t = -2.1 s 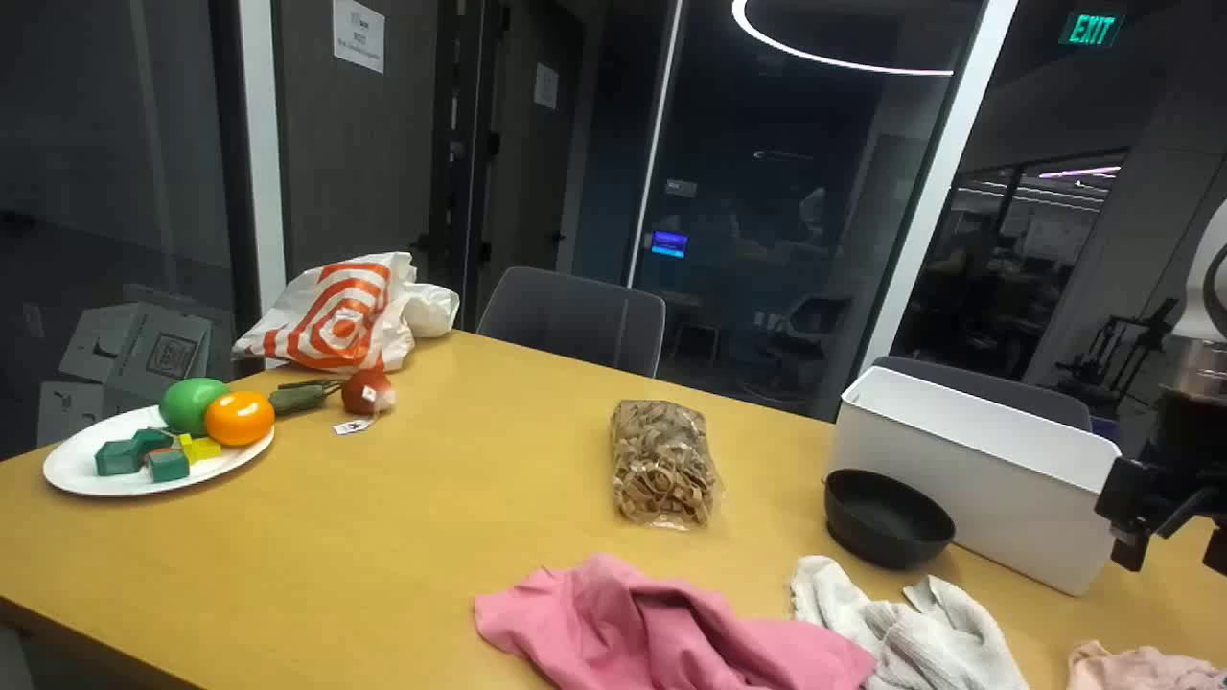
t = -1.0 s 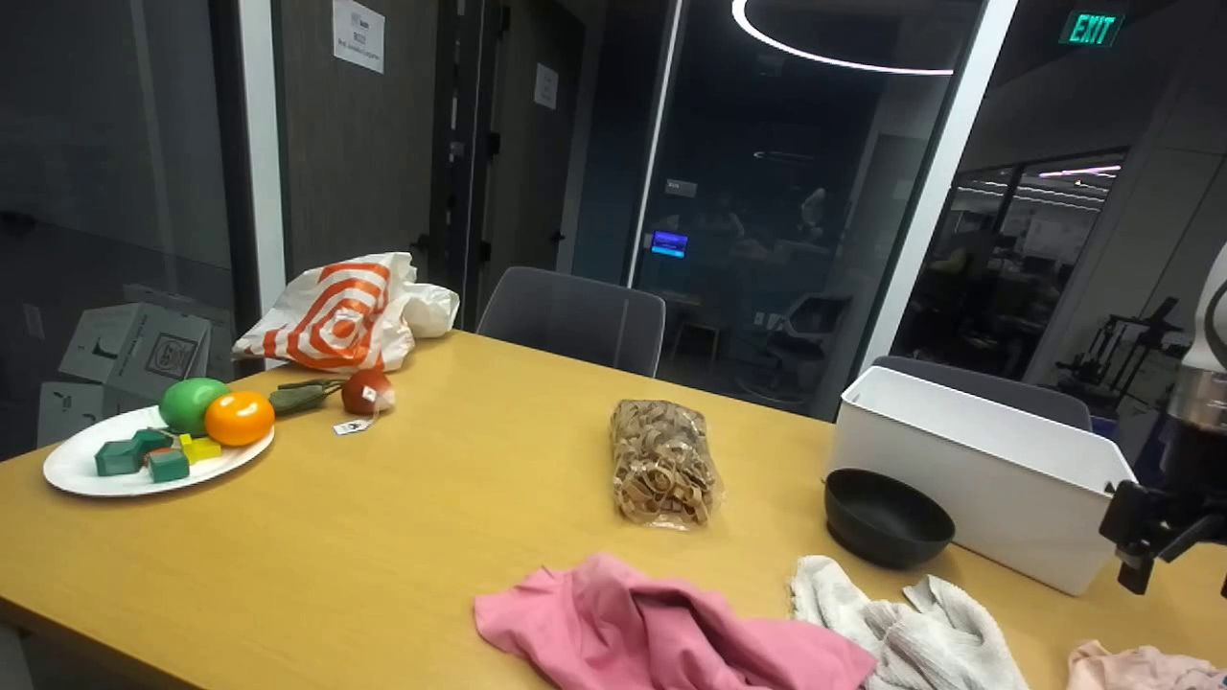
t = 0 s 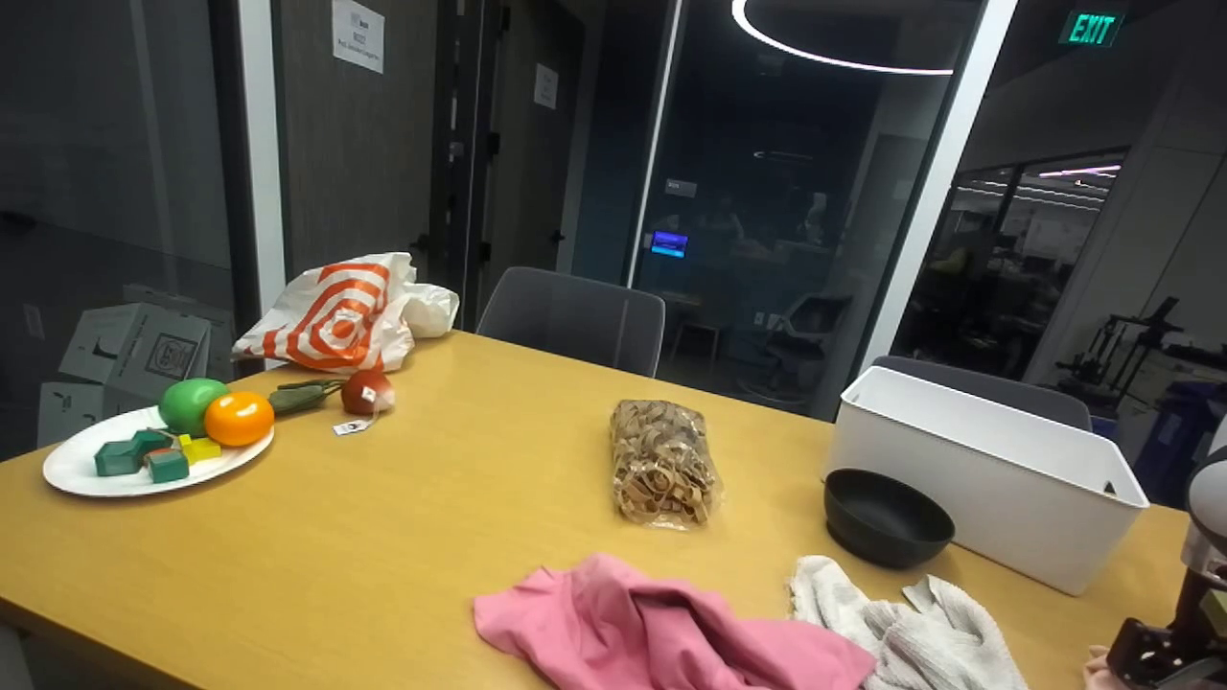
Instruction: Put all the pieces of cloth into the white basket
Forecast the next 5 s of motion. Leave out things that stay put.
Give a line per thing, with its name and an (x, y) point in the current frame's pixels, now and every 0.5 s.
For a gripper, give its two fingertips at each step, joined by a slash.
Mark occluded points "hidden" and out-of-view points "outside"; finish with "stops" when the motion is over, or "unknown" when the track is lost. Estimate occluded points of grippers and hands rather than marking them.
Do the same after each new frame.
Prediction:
peach cloth: (1150, 675) (1150, 668) (1125, 580) (1099, 487) (1076, 406) hidden hidden hidden hidden hidden hidden
gripper: outside outside (1219, 563)/(1201, 561) (1148, 405)/(1133, 404) (1073, 348)/(1055, 348) (1038, 380)/(977, 372) (1031, 473)/(957, 458) (1059, 598)/(984, 592) (1041, 633)/(972, 641) (1012, 686)/(942, 688) outside

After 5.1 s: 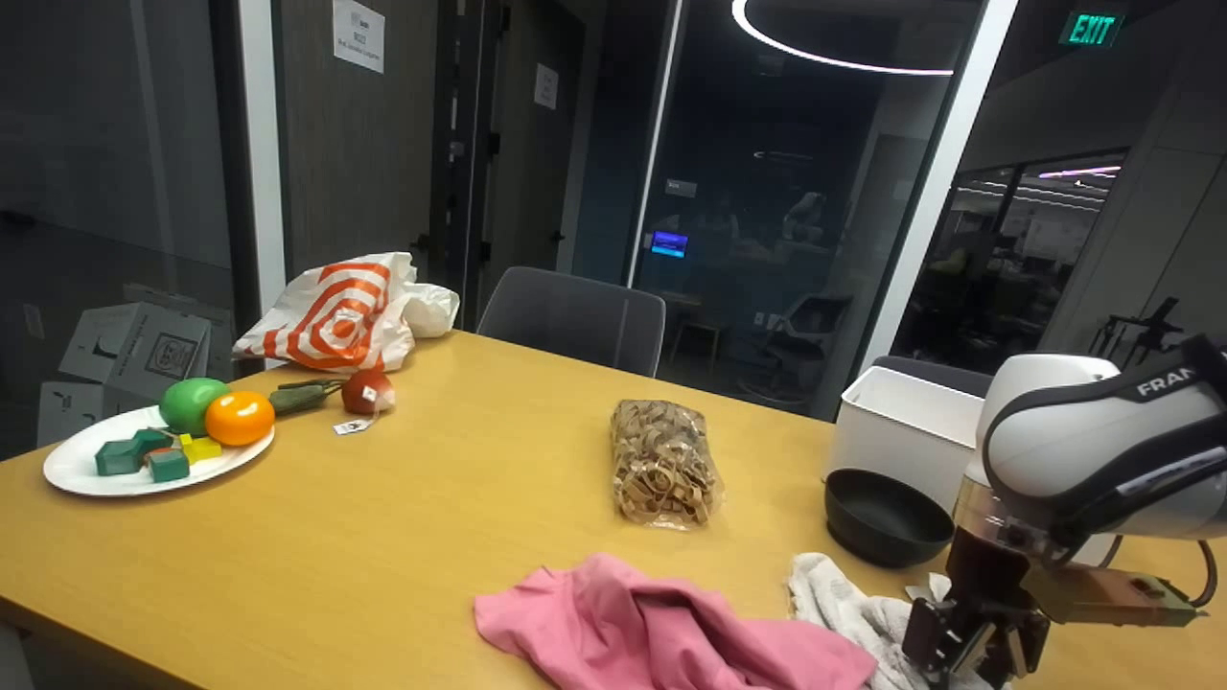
white towel: (905, 636) (906, 629) (975, 597) (999, 510) hidden hidden hidden hidden hidden hidden hidden
gripper: outside (976, 678)/(956, 678) (1034, 578)/(1013, 578) (1035, 478)/(1013, 474) (1009, 390)/(989, 385) (1018, 377)/(999, 372) (1003, 406)/(949, 389) (972, 458)/(901, 433) (898, 554)/(823, 538) (838, 633)/(766, 641) (778, 642)/(717, 677)

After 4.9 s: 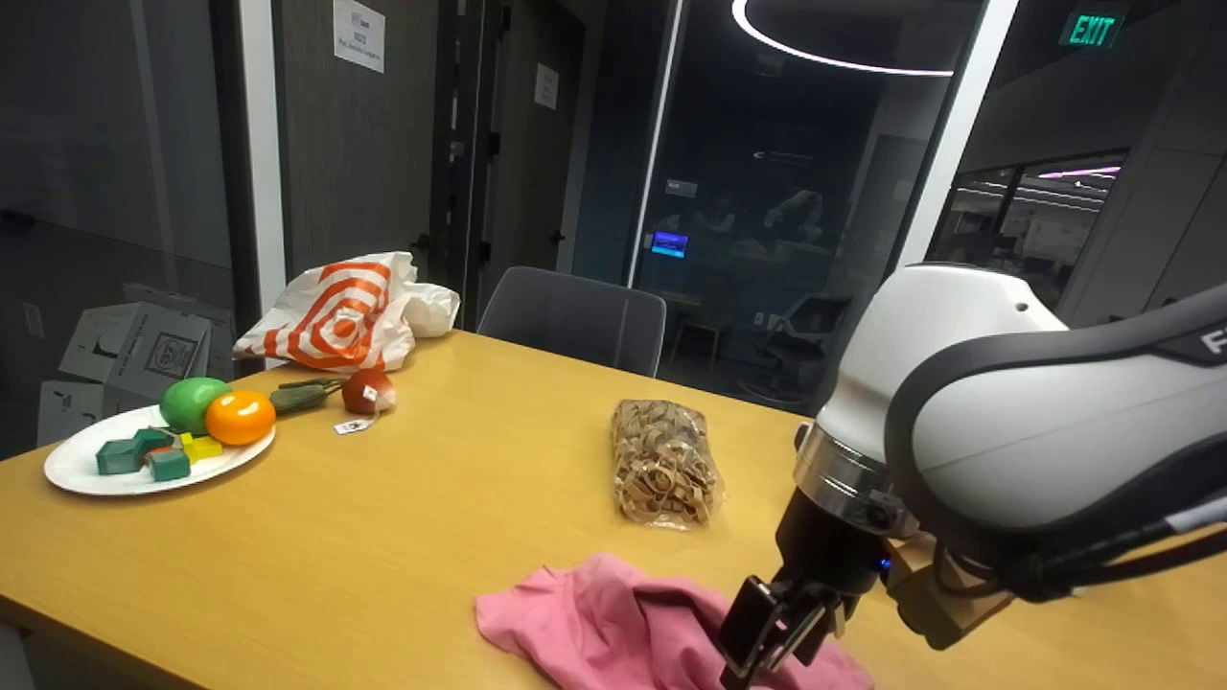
pink cloth: (661, 636) (661, 636) (661, 636) (676, 629) (730, 599) (802, 519) (872, 427) (915, 368) (952, 361) (992, 376) (1002, 376)
gripper: (795, 656)/(733, 688) (743, 609)/(685, 647) (721, 654)/outside (715, 642)/(695, 661) (789, 627)/(782, 632) (855, 499)/(847, 501) (914, 418)/(905, 418) (952, 352)/(943, 351) (975, 326)/(965, 325) (1010, 335)/(1001, 333) (1012, 328)/(1003, 326)

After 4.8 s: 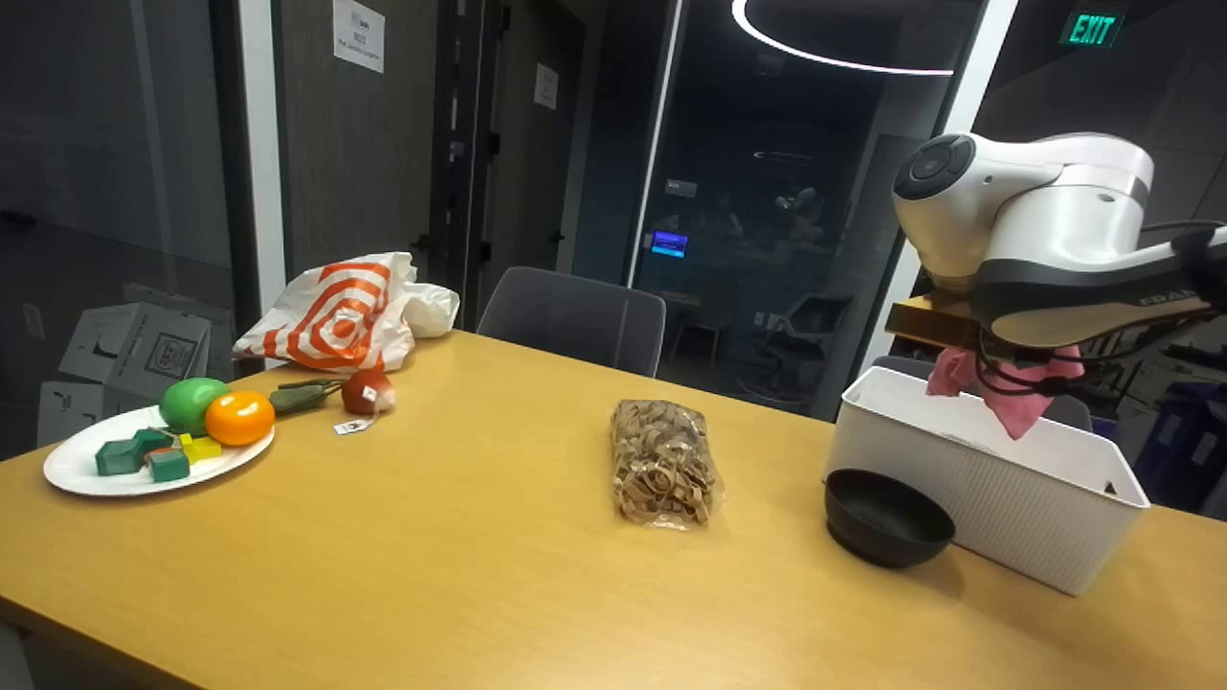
pink cloth: (1003, 376) (997, 383) (949, 460) (948, 465) (948, 471) (952, 472) (974, 449) (973, 441) (962, 456) stops
gripper: (1009, 331)/(1000, 329) (1014, 331)/(992, 326) (1032, 395)/(976, 376) (972, 451)/(910, 425) (972, 446)/(930, 430) (978, 450)/(971, 448) (1004, 411)/(997, 409) (1015, 381)/(1001, 377) (1021, 392)/(969, 375) (1039, 433)/(958, 414) (1178, 434)/(1064, 426)

